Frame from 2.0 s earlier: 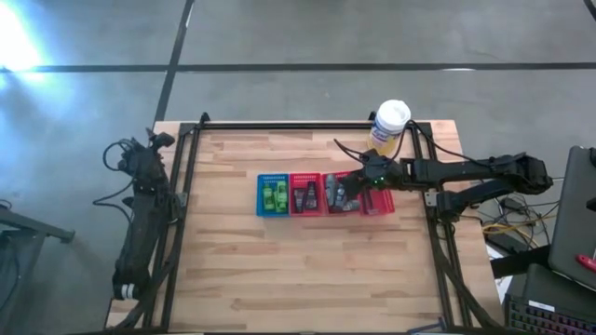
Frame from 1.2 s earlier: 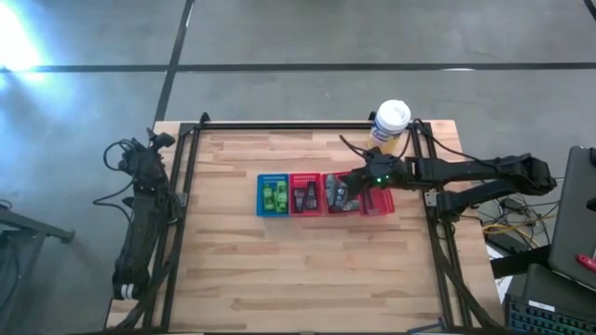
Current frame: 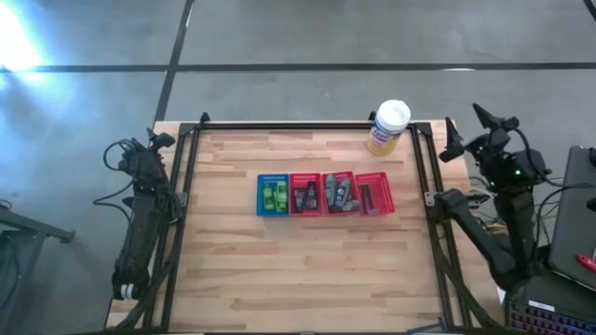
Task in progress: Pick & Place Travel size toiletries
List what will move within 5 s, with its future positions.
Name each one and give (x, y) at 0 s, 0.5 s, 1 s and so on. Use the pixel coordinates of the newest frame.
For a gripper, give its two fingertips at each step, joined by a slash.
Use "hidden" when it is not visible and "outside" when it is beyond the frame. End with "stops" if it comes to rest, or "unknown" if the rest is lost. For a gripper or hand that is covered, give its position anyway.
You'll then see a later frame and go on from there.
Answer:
robot's right gripper: (445, 116)/(469, 104) (432, 119)/(452, 113) (421, 126)/(439, 123) stops

